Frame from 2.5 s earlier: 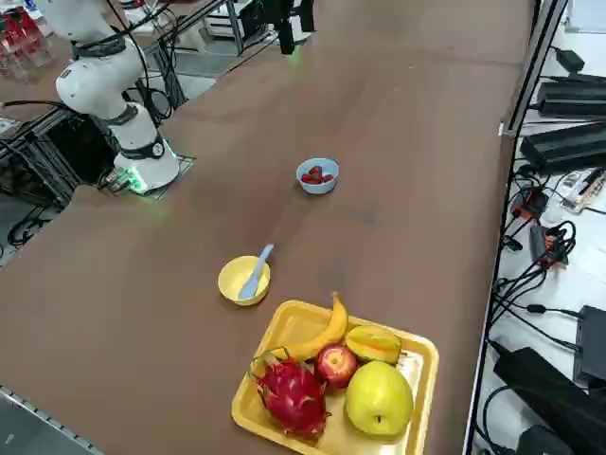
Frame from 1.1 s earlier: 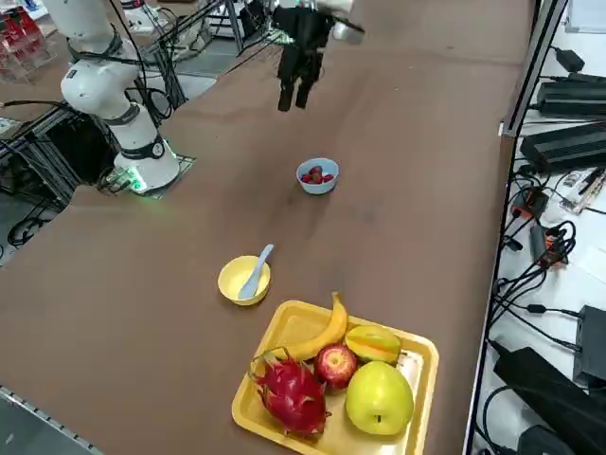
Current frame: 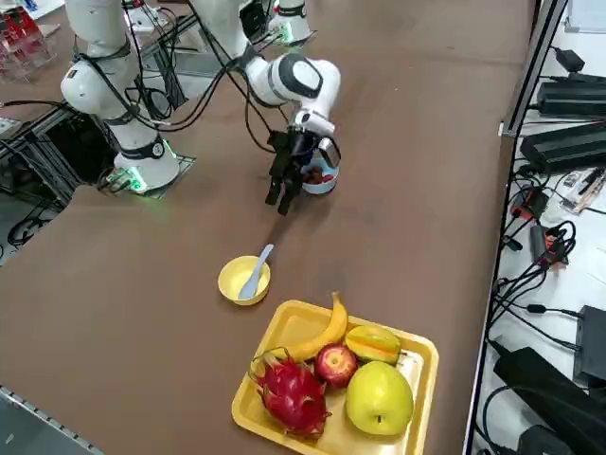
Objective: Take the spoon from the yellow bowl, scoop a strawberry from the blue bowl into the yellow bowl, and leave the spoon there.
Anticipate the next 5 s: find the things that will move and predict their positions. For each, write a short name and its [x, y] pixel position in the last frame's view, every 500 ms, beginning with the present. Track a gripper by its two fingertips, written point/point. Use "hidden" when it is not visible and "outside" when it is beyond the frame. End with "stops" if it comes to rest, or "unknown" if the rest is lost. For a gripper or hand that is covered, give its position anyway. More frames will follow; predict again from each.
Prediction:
gripper: [270, 204]/[282, 214] [268, 224]/[279, 235] [268, 231]/[279, 244] [270, 239]/[280, 253] [262, 246]/[271, 260] [261, 247]/[269, 260] [262, 248]/[268, 260] [261, 248]/[267, 259] [261, 251]/[266, 260] [261, 252]/[265, 259] [262, 251]/[263, 255]

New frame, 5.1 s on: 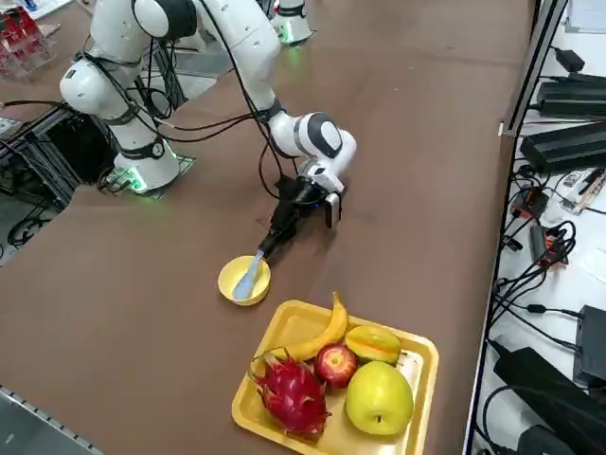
light blue spoon: [249, 276] [258, 258] [267, 241] [281, 211] [301, 167] [320, 124] [321, 134] [323, 145] [325, 155] stops
gripper: [263, 252]/[263, 253] [264, 251]/[265, 253] [277, 231]/[278, 233] [294, 170]/[295, 172] [311, 115]/[312, 116] [320, 106]/[322, 105] [316, 122]/[318, 121] [319, 134]/[321, 132] [316, 142]/[319, 140] stops

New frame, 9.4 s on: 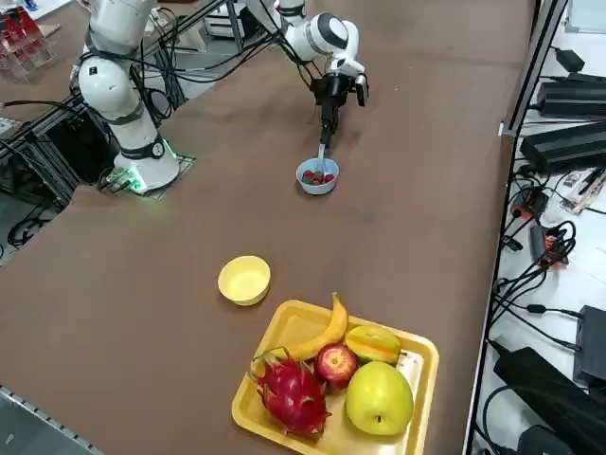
light blue spoon: [320, 162] [320, 159] [320, 156] [319, 159] [318, 159] [319, 158] [320, 153] [322, 147] [315, 156] [306, 169] [291, 189]
red strawberry: [318, 175] [317, 174] [315, 173] [315, 174] [315, 174] [316, 172] [317, 167] [317, 161] [308, 169] [296, 182] [277, 206]
gripper: [324, 145]/[325, 146] [325, 139]/[325, 141] [324, 136]/[324, 138] [321, 139]/[321, 141] [320, 140]/[321, 142] [322, 138]/[322, 141] [324, 135]/[324, 138] [326, 127]/[326, 130] [326, 128]/[326, 131] [318, 145]/[318, 149] [305, 161]/[305, 165]

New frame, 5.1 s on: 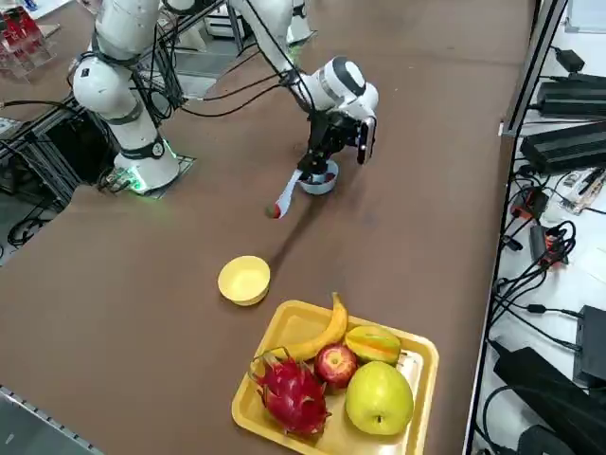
light blue spoon: [287, 194] [277, 212] [268, 229] [263, 239] [261, 241] [260, 243] [258, 245] [257, 246] [255, 250] [251, 258] [248, 265]
red strawberry: [273, 211] [262, 229] [252, 247] [249, 262] [251, 274] [254, 286] [253, 290] [250, 292] stops
gripper: [301, 171]/[301, 174] [286, 203]/[286, 206] [282, 217]/[281, 219] [280, 220]/[279, 221] [281, 221]/[280, 221] [282, 228]/[280, 228] [282, 230]/[280, 229] [281, 229]/[279, 229] [271, 233]/[271, 234] [267, 240]/[267, 242] [265, 243]/[265, 245]

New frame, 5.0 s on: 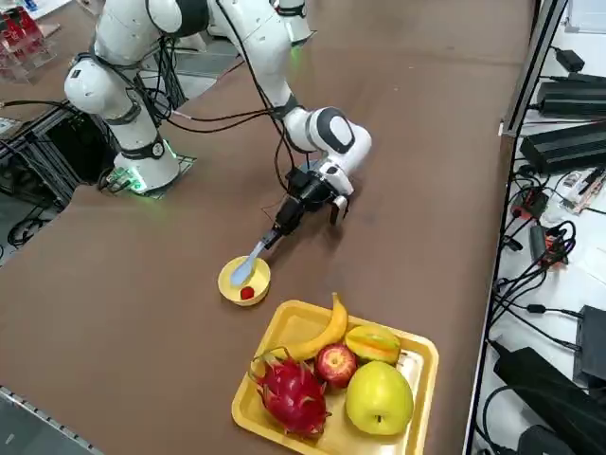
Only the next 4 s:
gripper: [265, 243]/[265, 245] [264, 247]/[266, 253] [276, 235]/[281, 248] [292, 217]/[300, 223] [311, 189]/[320, 189] [312, 153]/[327, 147] [308, 118]/[326, 104] [302, 86]/[323, 66] [284, 65]/[304, 44]

